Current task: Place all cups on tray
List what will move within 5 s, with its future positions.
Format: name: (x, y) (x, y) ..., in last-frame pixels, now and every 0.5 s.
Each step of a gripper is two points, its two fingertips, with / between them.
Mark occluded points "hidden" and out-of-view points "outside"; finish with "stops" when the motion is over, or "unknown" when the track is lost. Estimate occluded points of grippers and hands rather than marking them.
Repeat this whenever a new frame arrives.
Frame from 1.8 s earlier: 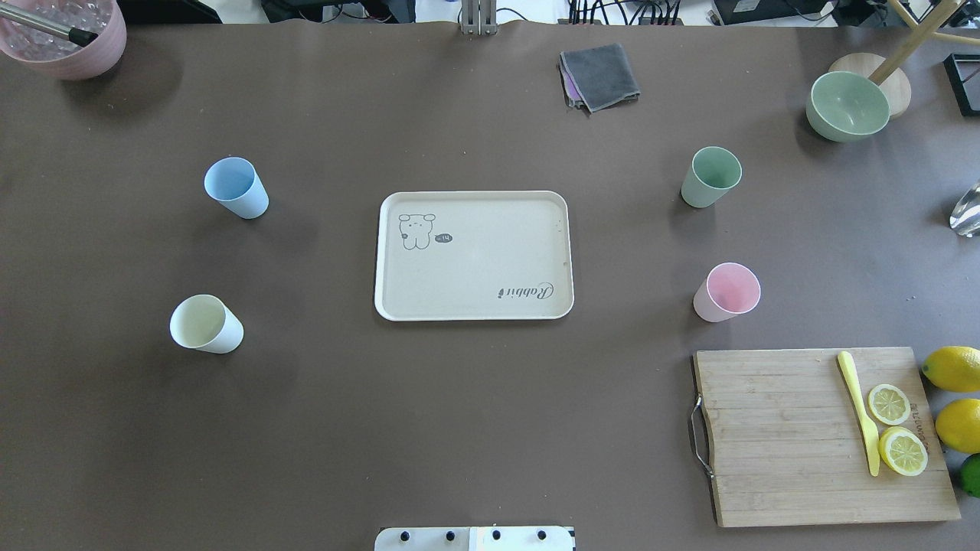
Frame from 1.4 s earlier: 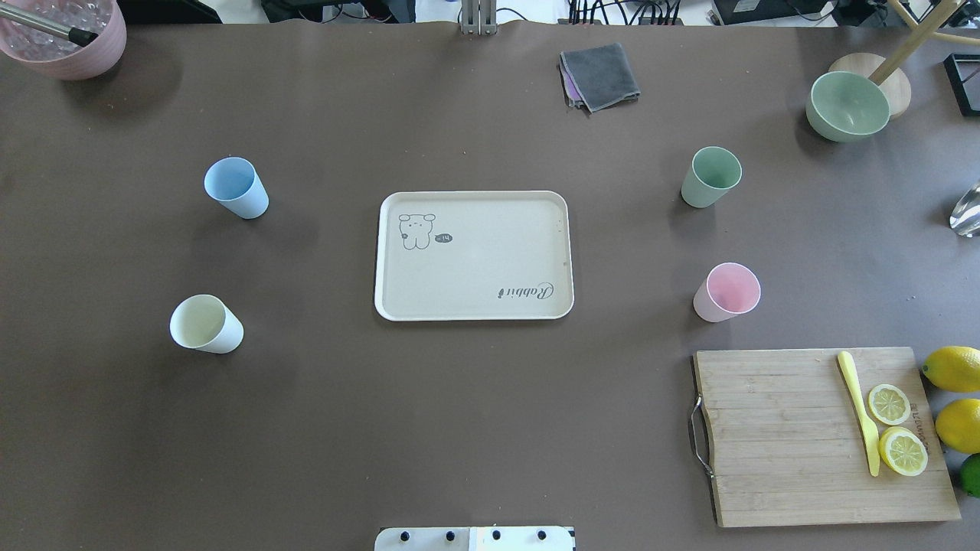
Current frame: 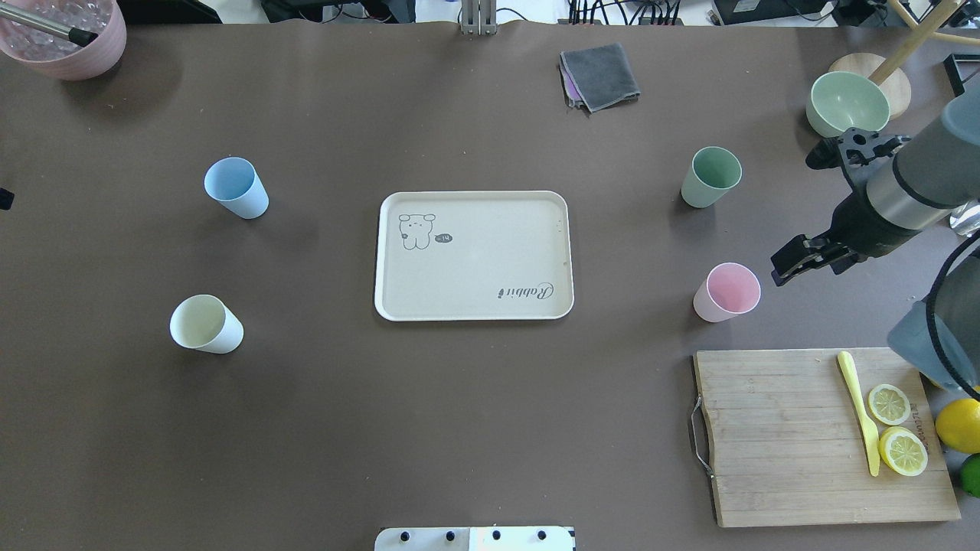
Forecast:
pink cup: (727, 292) (727, 292) (723, 292) (665, 278) (588, 257) (552, 261) (536, 270) stops
cream cup: (207, 324) (207, 324) (207, 324) (207, 324) (207, 324) (207, 324) (214, 321) (269, 295) (352, 262) (398, 263) (404, 266)
robot's left gripper: outside/(6, 202) outside/(37, 209) outside/(48, 213) (34, 261)/(97, 255) (102, 307)/(160, 302) (144, 330)/(194, 329) (173, 327)/(197, 327) (233, 303)/(234, 303) (328, 264)/(330, 263) (380, 268)/(382, 268) (373, 278)/(409, 269)
robot's right gripper: (776, 278)/(829, 267) (727, 288)/(773, 279) (735, 291)/(756, 287) (711, 276)/(713, 275) (616, 257)/(618, 257) (565, 259)/(567, 260) (558, 269)/(559, 269) (543, 263)/(574, 266) (581, 217)/(639, 227) (688, 182)/(745, 187) (724, 162)/(779, 167)

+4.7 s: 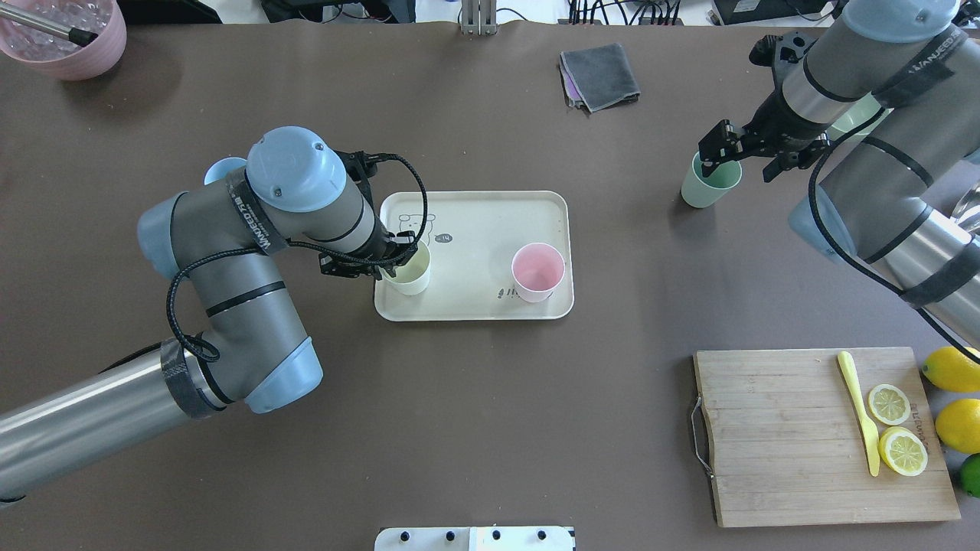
green cup: (710, 176) (710, 176) (710, 176) (702, 175) (617, 187) (536, 203) (514, 231) stops
blue cup: (236, 187) (236, 187) (236, 187) (236, 187) (236, 187) (236, 187) (236, 187) (243, 184) (282, 170) (361, 166) (421, 201)
robot's left gripper: (381, 273)/(389, 271) (371, 277)/(418, 266) (358, 259)/(415, 246) (253, 197)/(312, 193) (167, 166)/(226, 169) (154, 162)/(210, 164) (176, 168)/(226, 170) (203, 183)/(231, 184) (256, 171)/(257, 171) (343, 172)/(344, 171) (397, 204)/(399, 203)
robot's right gripper: (705, 173)/(761, 177) (725, 162)/(780, 166) (722, 174)/(768, 177) (724, 178)/(727, 179) (644, 173)/(646, 173) (552, 210)/(554, 211) (534, 236)/(537, 236) (511, 218)/(556, 227) (528, 180)/(584, 194) (576, 168)/(631, 179) (600, 172)/(656, 182)

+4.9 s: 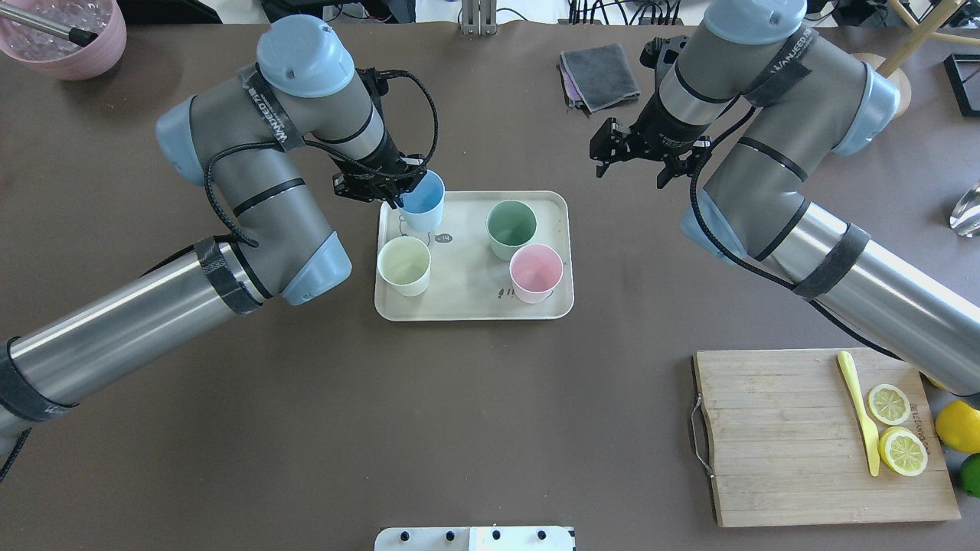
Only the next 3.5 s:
robot's left gripper: (395, 202)/(397, 202) (372, 198)/(416, 188) (222, 166)/(287, 166) outside/(59, 162) outside outside outside outside
robot's right gripper: (600, 172)/(655, 182) (601, 170)/(657, 180) (667, 149)/(723, 157) (786, 142)/(841, 145) (880, 169)/(935, 164) (937, 180)/outside (944, 189)/outside (952, 200)/outside

